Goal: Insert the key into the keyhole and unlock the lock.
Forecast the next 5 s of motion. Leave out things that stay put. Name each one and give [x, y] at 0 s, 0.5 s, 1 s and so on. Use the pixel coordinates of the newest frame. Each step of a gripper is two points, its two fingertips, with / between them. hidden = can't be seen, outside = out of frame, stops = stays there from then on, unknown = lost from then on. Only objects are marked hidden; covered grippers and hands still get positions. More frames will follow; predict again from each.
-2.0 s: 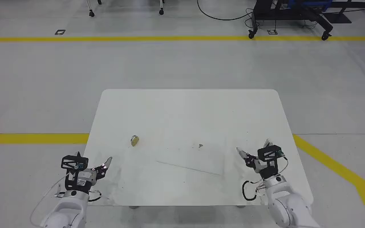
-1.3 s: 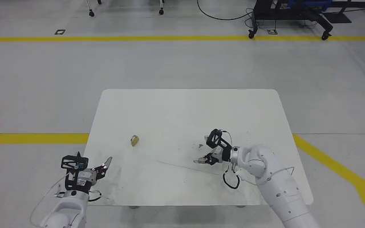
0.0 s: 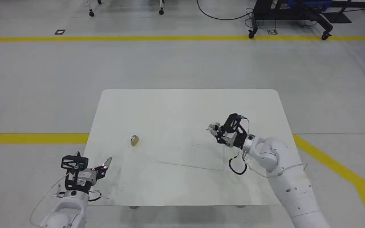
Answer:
small silver key: [209, 129] [225, 124] [224, 124] [216, 122] [198, 128] [186, 136] [184, 138] [182, 141] [181, 143] [181, 145] [180, 149]
robot's left gripper: [77, 154]/[113, 159] [77, 154]/[113, 159] [72, 139]/[108, 141] [161, 140]/[163, 130] [166, 141]/[154, 125] [181, 143]/[178, 128] [177, 139]/[178, 129] [176, 139]/[178, 133] [178, 140]/[179, 139] [177, 141]/[177, 141] [177, 144]/[177, 144]
robot's right gripper: [208, 129]/[208, 128] [234, 120]/[234, 120] [232, 122]/[232, 122] [216, 119]/[216, 119] [199, 126]/[199, 126] [186, 133]/[186, 133] [184, 136]/[184, 136] [181, 138]/[181, 138] [180, 141]/[180, 141] [182, 142]/[181, 144] [181, 146]/[180, 148]

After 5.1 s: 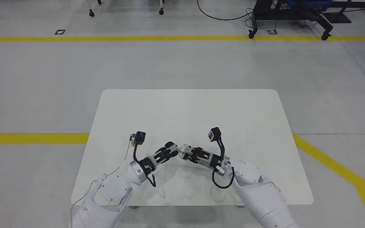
small silver key: [180, 149] [180, 148] [185, 142] [192, 134] [192, 134] [192, 134] [192, 134] [197, 130] [200, 124] [186, 126] [180, 129]
brass padlock: [135, 140] [135, 140] [135, 140] [135, 140] [135, 140] [135, 140] [139, 135] [158, 131] [178, 136] [176, 139] [168, 138]
robot's left gripper: [177, 145]/[177, 145] [175, 144]/[176, 144] [133, 138]/[145, 133] [114, 141]/[142, 147] [122, 135]/[143, 139] [133, 138]/[134, 139] [131, 127]/[132, 127] [161, 134]/[161, 134] [176, 134]/[176, 133] [175, 136]/[174, 136] [171, 134]/[171, 134]
robot's right gripper: [180, 148]/[180, 149] [178, 152]/[178, 152] [192, 135]/[192, 135] [193, 135]/[193, 135] [193, 135]/[193, 135] [193, 135]/[193, 135] [193, 135]/[193, 135] [193, 135]/[193, 135] [205, 123]/[204, 123] [186, 126]/[186, 126] [172, 136]/[172, 136]

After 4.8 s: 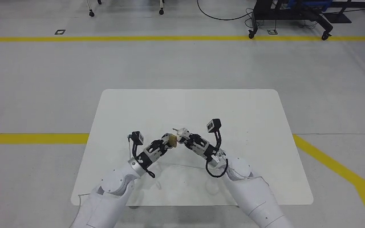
small silver key: [177, 131] [184, 128] [195, 126] [200, 125] [191, 137] [189, 138] [187, 136] [187, 137] stops
brass padlock: [171, 140] [164, 135] [176, 130] [175, 129] [177, 133] stops
robot's left gripper: [172, 136]/[172, 136] [165, 131]/[165, 131] [180, 125]/[180, 125] [175, 125]/[175, 125] [177, 129]/[177, 129] stops
robot's right gripper: [178, 131]/[178, 131] [186, 128]/[185, 128] [198, 127]/[198, 127] [200, 127]/[200, 127] [190, 140]/[190, 140] [190, 138]/[190, 139] [188, 137]/[188, 138] [187, 138]/[187, 138] [185, 139]/[185, 139] [187, 134]/[191, 143] [189, 141]/[189, 141]

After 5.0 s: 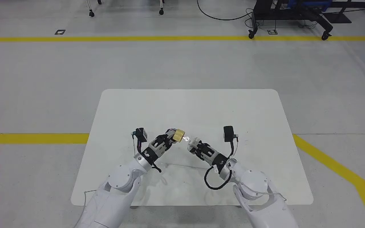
small silver key: [185, 139] [184, 139] [181, 135] [182, 135] [189, 133] [191, 129] [190, 129] [190, 131] [188, 128] [187, 129] [188, 132]
brass padlock: [177, 135] [177, 135] [174, 133] [175, 134] [184, 134] [187, 130] [185, 129] [185, 131] [182, 127] stops
robot's left gripper: [176, 130]/[176, 130] [176, 131]/[176, 131] [173, 129]/[173, 129] [173, 130]/[173, 130] [184, 131]/[184, 131] [188, 127]/[188, 127] [188, 127]/[188, 127] [187, 128]/[186, 127] [184, 125]/[184, 125] [179, 120]/[179, 120] [180, 124]/[180, 124]
robot's right gripper: [189, 141]/[189, 141] [186, 140]/[186, 140] [187, 135]/[187, 136] [198, 125]/[191, 139] [206, 119]/[200, 123] [197, 123]/[197, 123] [195, 127]/[195, 127] [192, 129]/[192, 130] [196, 128]/[196, 129] [206, 124]/[195, 139] [200, 123]/[190, 144]

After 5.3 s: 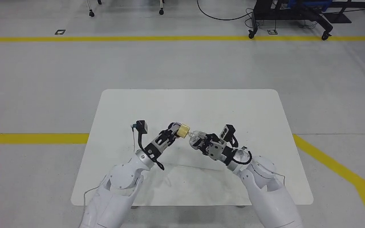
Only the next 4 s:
small silver key: [189, 133] [189, 135] [188, 136] [189, 138] [185, 139] [184, 143] [185, 148] stops
brass padlock: [181, 130] [181, 131] [181, 132] [182, 133] [178, 134] [178, 139] [181, 143] stops
robot's left gripper: [180, 124]/[180, 124] [180, 126]/[180, 125] [180, 126]/[180, 126] [181, 128]/[181, 127] [176, 127]/[176, 127] [178, 134]/[178, 134] [174, 138]/[184, 132] [131, 125]/[152, 120] [88, 136]/[119, 131]
robot's right gripper: [194, 130]/[191, 138] [191, 134]/[190, 137] [189, 136]/[189, 136] [189, 138]/[189, 138] [195, 130]/[188, 146] [202, 123]/[188, 155] [202, 123]/[188, 155] [215, 120]/[200, 146] [264, 113]/[261, 127]

